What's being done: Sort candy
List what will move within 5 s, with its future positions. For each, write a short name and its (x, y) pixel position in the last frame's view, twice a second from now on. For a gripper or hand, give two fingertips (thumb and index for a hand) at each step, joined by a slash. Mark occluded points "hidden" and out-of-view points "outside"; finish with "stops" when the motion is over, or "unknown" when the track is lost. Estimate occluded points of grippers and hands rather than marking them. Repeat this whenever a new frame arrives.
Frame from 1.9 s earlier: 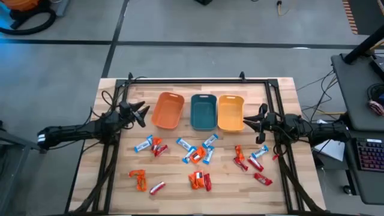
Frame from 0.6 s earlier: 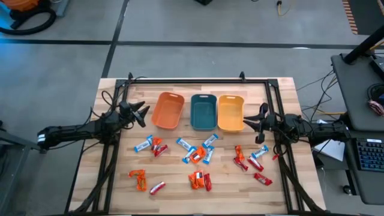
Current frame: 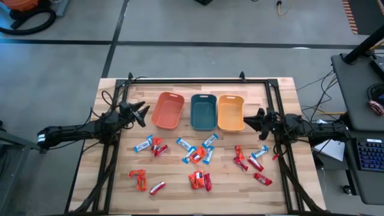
blue and white candy bar: (143, 146) (143, 146) (143, 146) (143, 146) (143, 146) hidden hidden hidden hidden (152, 148) (160, 130)
robot's left gripper: (146, 103)/(150, 106) (149, 102)/(147, 102) (132, 131)/(137, 133) (132, 143)/(138, 146) (141, 145)/(143, 152) (138, 145)/(141, 152) (140, 142)/(143, 149) (138, 141)/(141, 147) (141, 145)/(141, 146) (145, 148)/(145, 148) (161, 132)/(161, 132)
robot's right gripper: (242, 121)/(242, 120) (245, 117)/(244, 117) (254, 121)/(255, 121) (251, 117)/(252, 116) (249, 120)/(250, 119) stops

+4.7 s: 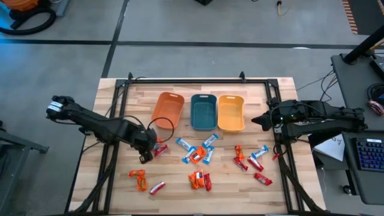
blue and white candy bar: (152, 148) (165, 118) (169, 107) (173, 112) stops
orange wrapped candy: (239, 153) (239, 153) (239, 153) (239, 153) (239, 153) (239, 153) (239, 153) (239, 153) (237, 150) (225, 136) (222, 120)
robot's left gripper: (149, 149)/(149, 149) (169, 118)/(169, 118) (169, 108)/(169, 108) (168, 108)/(170, 110) (169, 122)/(170, 124) (163, 130)/(163, 133) (156, 135)/(157, 137) (157, 127)/(158, 129) (157, 124)/(158, 126) (158, 124)/(159, 126) (160, 128)/(161, 130)
robot's right gripper: (249, 122)/(250, 121) (247, 121)/(247, 120) (247, 120)/(248, 119) (247, 119)/(248, 119) (244, 135)/(245, 135) (247, 150)/(248, 150) (240, 152)/(246, 150) (239, 153)/(244, 150) (237, 154)/(238, 153) (225, 151)/(225, 151) (225, 117)/(225, 117)

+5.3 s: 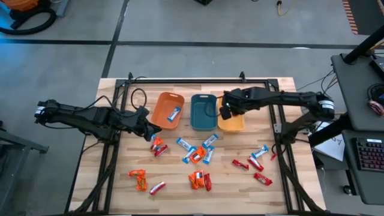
orange wrapped candy: (228, 108) (231, 109) (234, 110) (236, 112) (237, 117) stops
robot's left gripper: (160, 129)/(161, 130) (160, 129)/(161, 130) (160, 128)/(161, 130) (160, 128)/(161, 129) (159, 131)/(161, 132) (153, 149)/(154, 151) (155, 152)/(160, 156) (155, 152)/(161, 156) (155, 153)/(160, 157) (157, 157)/(157, 157) (161, 151)/(161, 152)
robot's right gripper: (234, 110)/(234, 110) (235, 109)/(235, 109) (235, 109)/(236, 109) (236, 110)/(236, 110) (232, 112)/(238, 111) (226, 108)/(234, 106) (222, 105)/(229, 103) (222, 106)/(229, 103) (222, 107)/(229, 104) (222, 107)/(229, 104) (216, 112)/(222, 107)

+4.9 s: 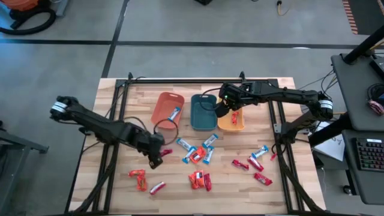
red candy bar: (164, 153) (169, 138) (174, 133) (176, 134) (179, 137) (179, 137) (179, 138) (179, 137) (179, 142) (175, 137) (175, 137)
robot's left gripper: (160, 155)/(160, 155) (167, 142)/(168, 142) (175, 139)/(175, 139) (179, 142)/(179, 142) (181, 146)/(181, 147) (181, 147)/(181, 148) (181, 148)/(181, 148) (181, 147)/(181, 148) (178, 148)/(178, 148) (173, 143)/(173, 143) (173, 143)/(173, 143)
robot's right gripper: (220, 109)/(227, 105) (190, 124)/(190, 116) (184, 130)/(182, 120) (179, 138)/(174, 129) (174, 141)/(172, 137) (174, 139)/(172, 135) (175, 136)/(172, 130) (175, 134)/(173, 132) (180, 128)/(177, 121) (185, 131)/(184, 125) (179, 132)/(178, 126)

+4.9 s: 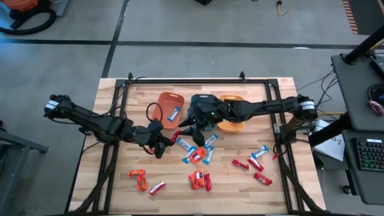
red candy bar: (175, 137) (175, 134) (179, 136) (180, 136) (182, 133) (189, 123) hidden hidden (205, 118) (203, 117) (201, 116)
person's hand: outside outside outside outside outside outside outside (48, 69)/(56, 70) (47, 122)/(54, 121) outside outside
robot's left gripper: (173, 143)/(173, 143) (174, 139)/(174, 139) (179, 141)/(179, 141) (180, 141)/(180, 141) (180, 140)/(180, 141) (170, 144)/(174, 148) (155, 145)/(159, 150) (149, 144)/(154, 149) (149, 145)/(156, 152) (154, 143)/(161, 150) (154, 143)/(161, 150)
robot's right gripper: (179, 132)/(179, 126) (179, 132)/(178, 126) (179, 132)/(179, 126) (179, 131)/(179, 127) (179, 129)/(179, 128) (195, 109)/(195, 109) (205, 106)/(205, 106) (204, 109)/(204, 108) (203, 110)/(203, 110) stops

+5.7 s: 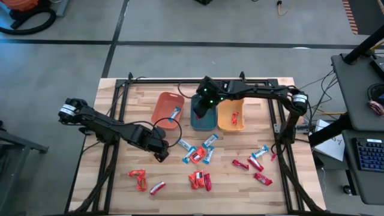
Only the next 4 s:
red candy bar: (198, 114) hidden (208, 113) (208, 113) (208, 113) (208, 113) hidden hidden hidden
orange wrapped candy: hidden hidden hidden hidden hidden (157, 144) (164, 139) (170, 133) (174, 130)
robot's left gripper: (154, 143)/(161, 150) (155, 143)/(162, 151) (156, 143)/(162, 150) (153, 143)/(159, 151) (154, 140)/(160, 148) (154, 141)/(159, 147) (157, 143)/(158, 144) (168, 139)/(168, 139) (176, 129)/(176, 129)
robot's right gripper: (197, 107)/(198, 107) (196, 99)/(196, 99) (199, 109)/(203, 104) (206, 119)/(210, 114) (213, 133)/(215, 127) (213, 135)/(216, 129) (212, 133)/(215, 127) (204, 133)/(204, 126) (179, 130)/(178, 120)

